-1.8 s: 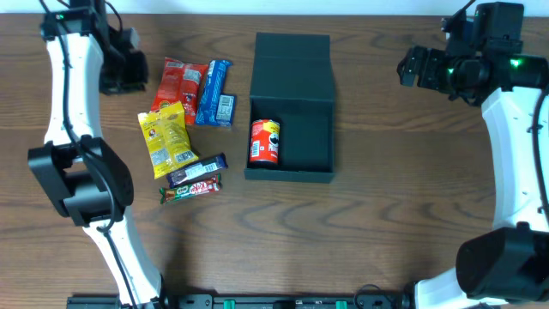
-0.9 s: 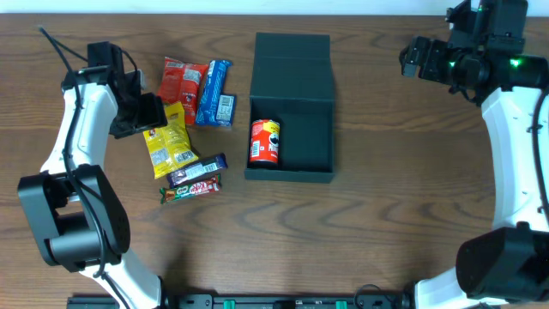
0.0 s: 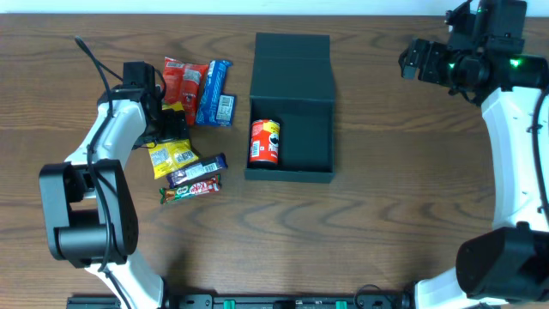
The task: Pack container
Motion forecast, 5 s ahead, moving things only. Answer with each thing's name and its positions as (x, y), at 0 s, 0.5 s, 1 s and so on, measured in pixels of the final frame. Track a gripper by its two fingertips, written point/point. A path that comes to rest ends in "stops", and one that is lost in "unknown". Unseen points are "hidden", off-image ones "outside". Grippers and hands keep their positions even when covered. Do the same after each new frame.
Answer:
yellow snack bag: (168, 139) (169, 139) (168, 123) (243, 113) (306, 126) (313, 136) (307, 141) (306, 142) stops
robot's left gripper: (145, 139)/(182, 133) (156, 142)/(179, 136) (163, 135)/(168, 134) (243, 86)/(246, 86) (307, 121)/(309, 121) (315, 133)/(316, 133) (299, 131)/(327, 135) (317, 123)/(317, 124) (309, 137)/(309, 137) (309, 147)/(309, 147) (305, 112)/(306, 112)
robot's right gripper: (401, 58)/(443, 68) (401, 58)/(443, 68) (401, 58)/(443, 68) (405, 58)/(447, 69) (448, 61)/(489, 81) (448, 62)/(489, 82) stops

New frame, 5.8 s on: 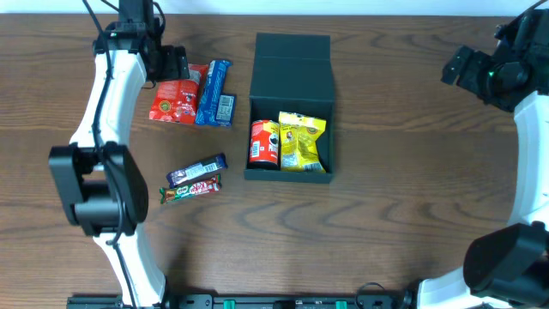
red snack bag: (178, 91) (178, 90) (177, 89) (177, 88) (203, 93) (252, 110) (301, 128) (293, 136) (291, 134) (291, 138) (292, 139)
robot's left gripper: (143, 73)/(182, 69) (155, 77)/(191, 80) (163, 86)/(194, 89) (173, 86)/(183, 87) (175, 75)/(176, 75) (241, 84)/(242, 84) (298, 125)/(299, 125) (284, 133)/(309, 130) (301, 103)/(306, 103) (293, 130)/(294, 130) (297, 134)/(298, 134)
robot's right gripper: (446, 68)/(487, 88) (442, 75)/(482, 96) (442, 77)/(482, 97) (442, 77)/(482, 97) (442, 77)/(482, 97) (460, 76)/(500, 99) (469, 78)/(509, 102) stops

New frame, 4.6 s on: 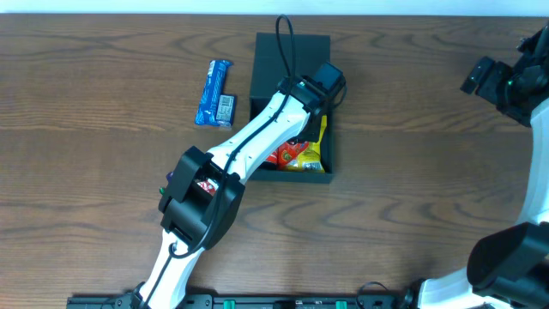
red snack bag: (292, 139) (292, 139) (292, 139) (293, 140) (297, 142) (297, 142) (298, 142) (303, 142) (303, 142) (297, 140) (292, 138)
robot's left gripper: (293, 133)/(294, 133) (298, 131)/(299, 131) (284, 111)/(285, 111) (297, 139)/(298, 139) (306, 137)/(307, 137) (314, 137)/(315, 138) (311, 153)/(312, 153) (314, 160)/(314, 160) (330, 132)/(330, 133) (332, 138)/(332, 138) (330, 145)/(330, 145)

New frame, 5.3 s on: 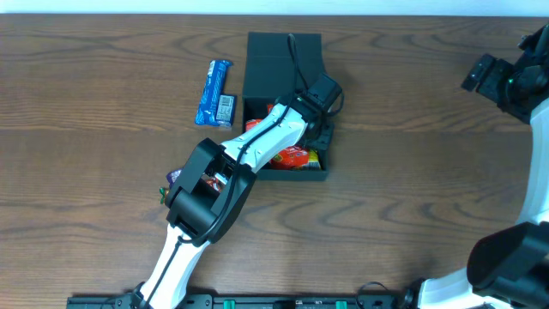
robot's left gripper: (317, 140)/(318, 140) (319, 109)/(320, 109) (216, 77)/(217, 77) (227, 130)/(228, 130) (233, 125)/(233, 125) (241, 125)/(242, 125) (242, 124)/(242, 124) (216, 106)/(217, 106) (200, 103)/(221, 103) (212, 94)/(232, 95) (218, 104)/(237, 104)
robot's right gripper: (469, 77)/(510, 101) (469, 76)/(510, 100) (458, 78)/(486, 92) (376, 105)/(376, 105) (339, 126)/(339, 126) (329, 119)/(329, 119) (326, 116)/(326, 116) (349, 109)/(350, 109) (345, 99)/(369, 109) stops

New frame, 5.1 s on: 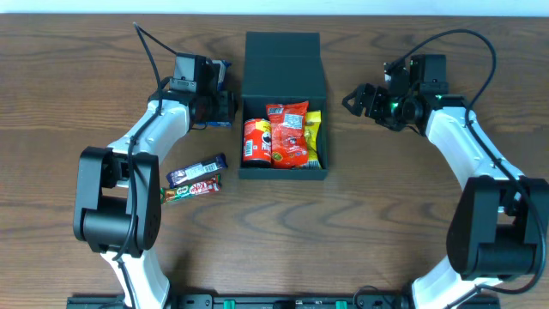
robot's left gripper: (217, 105)/(237, 105) (209, 105)/(229, 105) (222, 108)/(243, 111) (215, 107)/(236, 111) (212, 110)/(235, 114) (214, 112)/(237, 115) (219, 113)/(233, 115) (219, 109)/(233, 111) (221, 80)/(236, 81) (295, 120)/(311, 121) (311, 139)/(326, 140)
robot's right gripper: (345, 101)/(371, 113) (345, 101)/(371, 113) (344, 101)/(372, 113) (344, 103)/(372, 116) (344, 105)/(372, 118) (343, 106)/(372, 119) (343, 106)/(372, 119) (343, 106)/(372, 118) (358, 103)/(386, 118) (420, 99)/(444, 122) (430, 100)/(453, 124)

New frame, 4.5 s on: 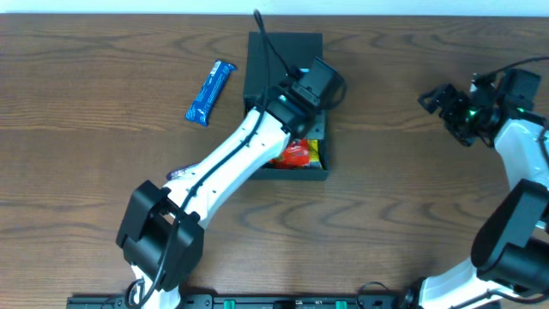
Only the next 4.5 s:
robot's left gripper: (295, 120)/(311, 121) (311, 139)/(326, 140) (313, 145)/(328, 147) (310, 146)/(333, 148) (311, 145)/(332, 148) (324, 142)/(327, 143) (322, 156)/(326, 158) (335, 139)/(336, 140) (251, 84)/(252, 84) (176, 69)/(180, 68)

